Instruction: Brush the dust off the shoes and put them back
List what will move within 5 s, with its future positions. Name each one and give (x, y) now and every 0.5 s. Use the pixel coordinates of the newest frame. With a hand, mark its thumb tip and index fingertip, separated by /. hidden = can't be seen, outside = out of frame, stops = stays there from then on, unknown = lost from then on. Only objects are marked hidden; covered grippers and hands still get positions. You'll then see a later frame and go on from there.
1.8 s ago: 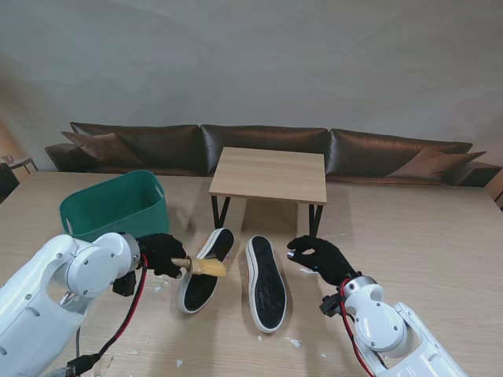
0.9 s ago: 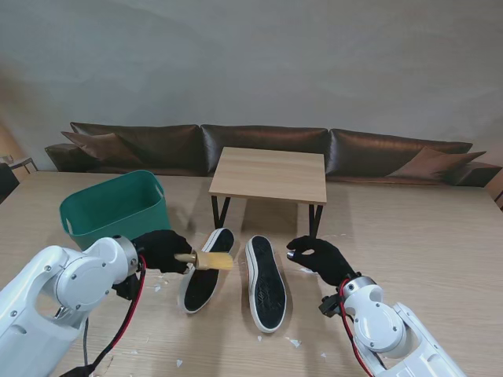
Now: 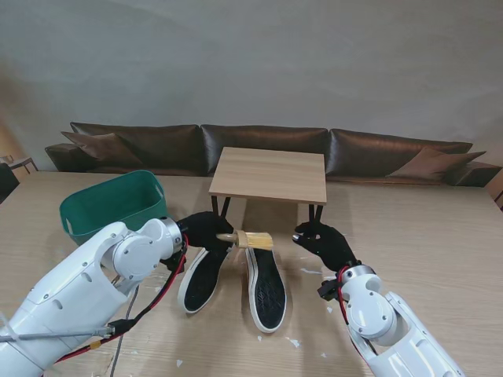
wooden brush with yellow bristles: (246, 240) (249, 245) (248, 251) (251, 259) (255, 270) (257, 278) (254, 266) (247, 248) (243, 243) (247, 257) (253, 269)
left robot hand: (229, 249)/(233, 231) (232, 254)/(237, 237) (231, 259)/(237, 242) (233, 266)/(239, 250) (235, 277)/(242, 260) (236, 285)/(243, 267) (234, 274)/(241, 255) (229, 257)/(234, 239) (226, 253)/(231, 234) (228, 266)/(235, 247) (234, 277)/(241, 259)

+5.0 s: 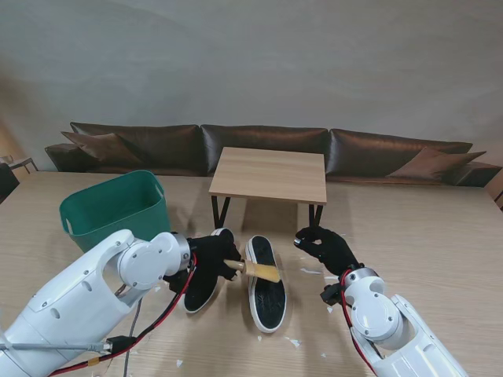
wooden brush with yellow bristles: (253, 269) (258, 280) (250, 270) (233, 247) (195, 219) (154, 203) (126, 191) (112, 186) (112, 192) (112, 198) (101, 222)
left robot hand: (234, 277)/(240, 259) (237, 288)/(244, 269) (230, 280)/(237, 260) (215, 258)/(220, 238) (177, 232)/(180, 213) (138, 217)/(139, 198) (111, 206)/(110, 187) (99, 199)/(97, 182) (102, 202)/(98, 187) (104, 205)/(99, 191) (106, 207)/(99, 195)
right robot hand: (296, 241)/(296, 235) (296, 242)/(296, 236) (295, 243)/(296, 236) (295, 243)/(296, 236) (294, 243)/(295, 237) (293, 245)/(293, 238) (288, 247)/(288, 241) stops

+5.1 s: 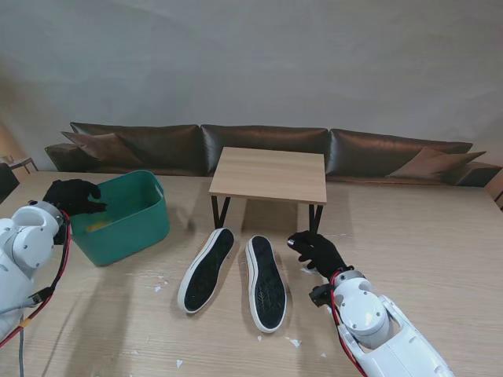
orange canvas sneaker with black sole: (205, 271) (205, 271) (205, 271) (205, 271) (205, 271) (205, 271) (205, 271) (203, 275) (200, 279) (197, 283) (185, 291)
left robot hand: (107, 207)/(99, 196) (119, 199)/(109, 187) (172, 211)/(160, 203) (202, 237)/(188, 223) (213, 248)/(195, 233) (222, 246)/(201, 238) (226, 244)/(203, 237) (224, 250)/(202, 240) (222, 255)/(202, 243) (220, 261)/(201, 246) (210, 271)/(193, 253)
right robot hand: (288, 242)/(289, 238) (288, 243)/(289, 238) (290, 243)/(292, 239) (291, 241)/(293, 236) (292, 240)/(293, 235) (293, 239)/(295, 234) stops

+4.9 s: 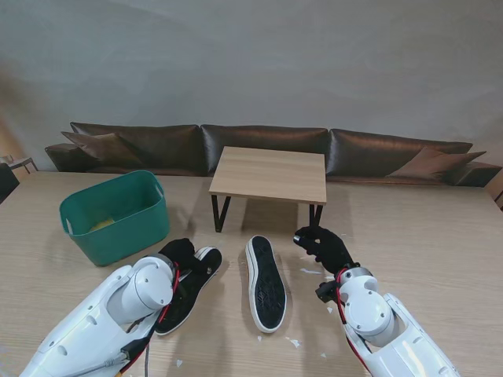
orange canvas sneaker with black sole: (186, 291) (181, 290) (193, 277) (205, 268) (210, 266) (213, 266) (209, 271) (207, 265) (209, 257) (215, 253) (214, 258)
left robot hand: (211, 271)/(193, 254) (206, 271)/(191, 252) (211, 262)/(198, 241) (221, 257)/(212, 232) (222, 255)/(218, 230) (221, 255)/(223, 229) (223, 269)/(221, 237) (214, 272)/(217, 240) (198, 261)/(196, 237) (182, 253)/(178, 238) (170, 252)/(165, 244)
right robot hand: (295, 238)/(296, 232) (300, 231)/(302, 226) (291, 229)/(294, 218) (261, 240)/(269, 210) (237, 248)/(248, 212) (216, 255)/(230, 215) (218, 258)/(231, 230) (212, 265)/(225, 237) (204, 260)/(216, 229) (205, 261)/(212, 226) (203, 272)/(204, 234)

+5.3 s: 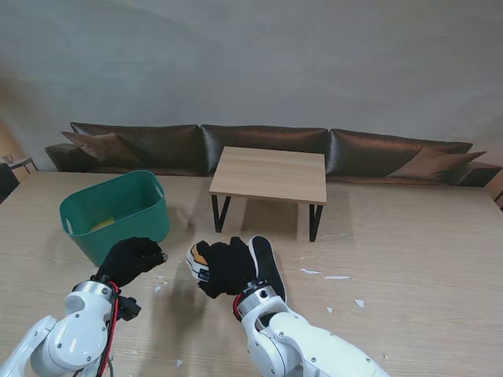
orange canvas sneaker with black sole: (211, 266) (207, 279) (203, 292) (201, 296) stops
left robot hand: (166, 257)/(160, 251) (163, 262)/(156, 258) (163, 262)/(156, 258) (163, 264)/(156, 260) (163, 265)/(156, 261) (164, 264)/(158, 260) (165, 262)/(159, 258) (173, 264)/(166, 260) (182, 268)/(176, 263) (193, 284)/(189, 277) (193, 313)/(192, 301)
right robot hand: (200, 284)/(197, 247) (204, 313)/(202, 274) (199, 335)/(194, 296) (198, 345)/(189, 306) (196, 352)/(185, 314) (194, 347)/(185, 311) (191, 340)/(184, 302) (206, 309)/(204, 274) (227, 273)/(230, 245) (265, 251)/(269, 229) (277, 245)/(282, 225)

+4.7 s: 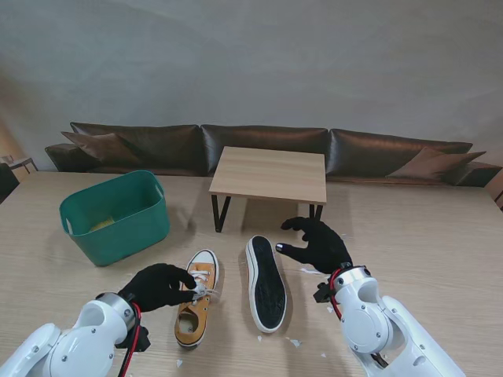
orange canvas sneaker with black sole: (197, 298) (197, 298) (197, 298) (197, 298) (197, 298) (197, 298) (197, 298) (196, 298) (191, 296) (178, 290) (180, 281)
left robot hand: (198, 295)/(194, 285) (189, 328)/(191, 314) (189, 335)/(194, 323) (187, 337)/(194, 325) (184, 338)/(194, 326) (183, 339)/(194, 327) (185, 348)/(194, 327) (187, 351)/(195, 327) (179, 350)/(188, 323) (160, 340)/(174, 312) (156, 331)/(172, 303)

